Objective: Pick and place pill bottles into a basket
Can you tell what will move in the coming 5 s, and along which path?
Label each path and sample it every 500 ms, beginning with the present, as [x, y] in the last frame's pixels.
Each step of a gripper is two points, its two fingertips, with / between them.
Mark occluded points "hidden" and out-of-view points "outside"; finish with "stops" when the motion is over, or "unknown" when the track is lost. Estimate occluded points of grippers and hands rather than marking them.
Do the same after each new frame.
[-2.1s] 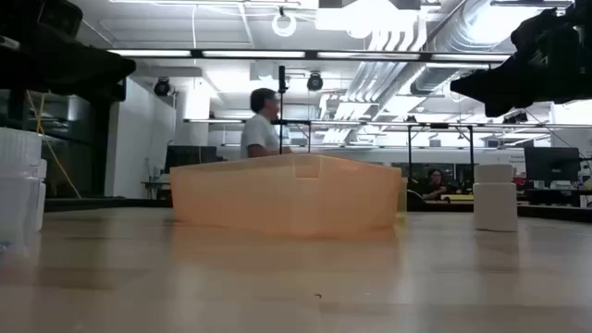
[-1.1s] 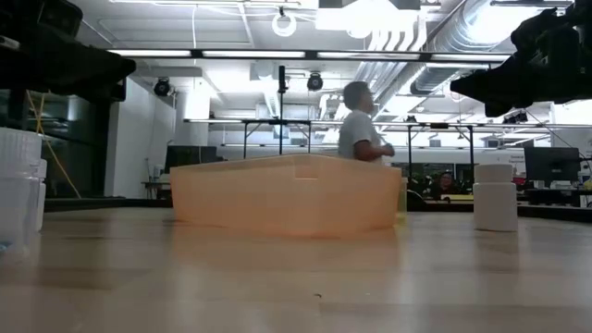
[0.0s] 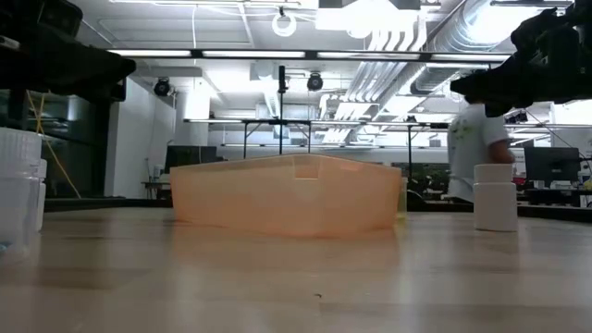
robot's left gripper: [135, 66]/[117, 57] [135, 66]/[117, 57] [135, 66]/[117, 57] [135, 66]/[117, 57] [134, 68]/[117, 55] [143, 75]/[130, 64] [149, 81]/[140, 71] [150, 82]/[141, 71] [154, 84]/[147, 74] stops
robot's right gripper: [451, 86]/[451, 86] [451, 86]/[451, 86] [451, 86]/[451, 86] [451, 86]/[451, 86] [451, 86]/[450, 86] [450, 84]/[450, 84] [446, 84]/[446, 88] [436, 61]/[435, 70] [391, 76]/[389, 83] [377, 128]/[375, 131] [383, 169]/[380, 169]

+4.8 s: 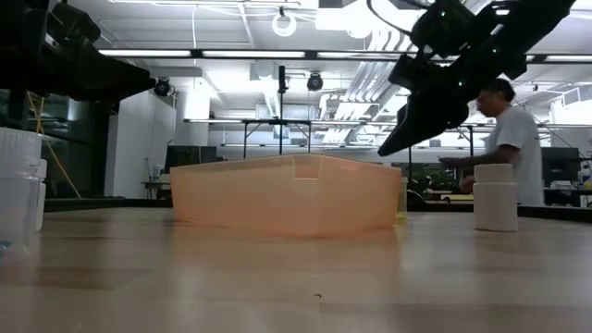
small yellow pill bottle: [399, 199] [399, 199] [399, 199] [399, 199] hidden [343, 117] hidden hidden hidden hidden hidden
robot's right gripper: [378, 153]/[375, 154] [388, 188]/[384, 187] [391, 193]/[387, 192] [390, 193]/[387, 192] [364, 155]/[363, 154] [341, 106]/[338, 111] [337, 170]/[333, 171] [333, 180]/[330, 180] [327, 149]/[322, 152] [448, 139]/[434, 149] [479, 141]/[460, 149]

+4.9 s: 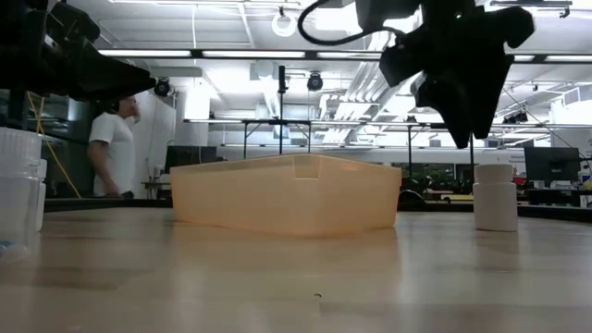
white pill bottle: [495, 198] [495, 198] [495, 198] [459, 162] [423, 126] [358, 135] [299, 150] hidden hidden hidden hidden
robot's right gripper: [478, 141]/[461, 150] [491, 157]/[469, 161] [499, 185]/[477, 186] [502, 188]/[487, 188] [459, 128]/[442, 141] [299, 90]/[295, 97] [306, 148]/[301, 151] [327, 172]/[319, 175] [329, 152]/[319, 154] [360, 69]/[351, 90] [504, 38]/[468, 83]

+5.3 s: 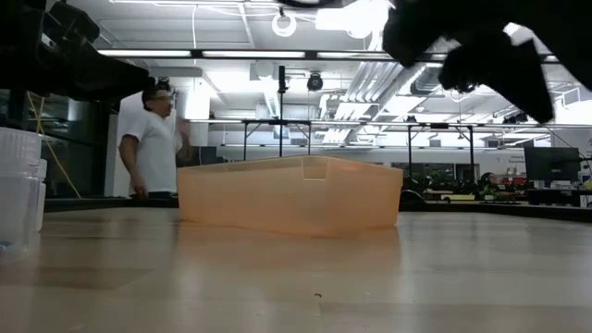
robot's right gripper: outside/[551, 120] outside outside outside outside outside outside/[588, 154] [321, 58]/[311, 67] [296, 117]/[290, 117] [296, 138]/[288, 138] [308, 138]/[293, 139]

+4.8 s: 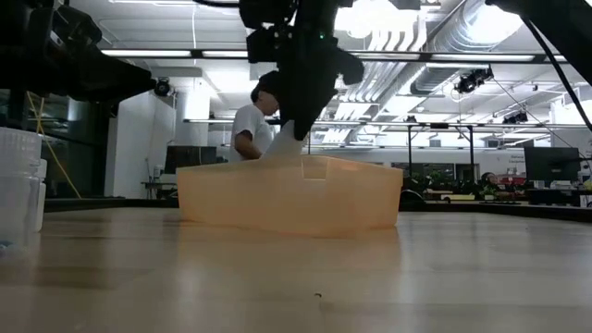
white pill bottle: [280, 155] [308, 176] [310, 184] hidden hidden hidden hidden hidden hidden hidden hidden
robot's right gripper: [295, 138]/[285, 138] [318, 155]/[304, 158] [321, 164]/[306, 167] [311, 159]/[290, 160] [292, 103]/[281, 119] [225, 77]/[222, 88] [215, 98]/[217, 103] [196, 84]/[198, 88] [342, 57]/[343, 60] [431, 66]/[430, 70] [439, 86]/[438, 89]

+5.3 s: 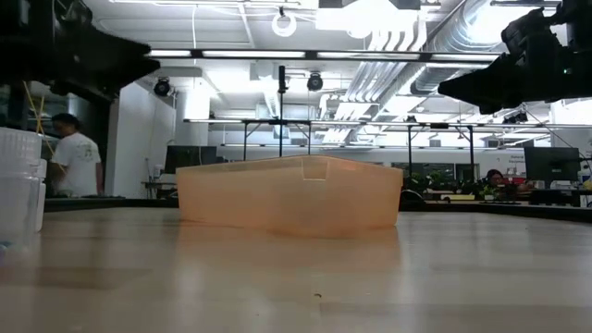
white pill bottle: [26, 196] [26, 196] [26, 196] [26, 196] [26, 196] hidden hidden hidden [55, 190] [133, 185] [211, 180]
robot's left gripper: [158, 64]/[149, 47] [153, 5]/outside [143, 41]/outside [54, 122]/[15, 67] [58, 150]/[46, 117] [9, 159]/[34, 130] outside/[17, 162] [7, 183]/[19, 164] [66, 162]/[69, 147] [231, 89]/[232, 76] [258, 138]/[261, 132]
robot's right gripper: [440, 86]/[438, 88] [440, 86]/[438, 88] [439, 87]/[438, 89] [439, 89]/[438, 91] [439, 94]/[438, 96] [439, 98]/[438, 99] [440, 103]/[439, 104] [440, 103]/[439, 104] [440, 103]/[439, 104] [440, 106]/[439, 107] [441, 109]/[439, 109]

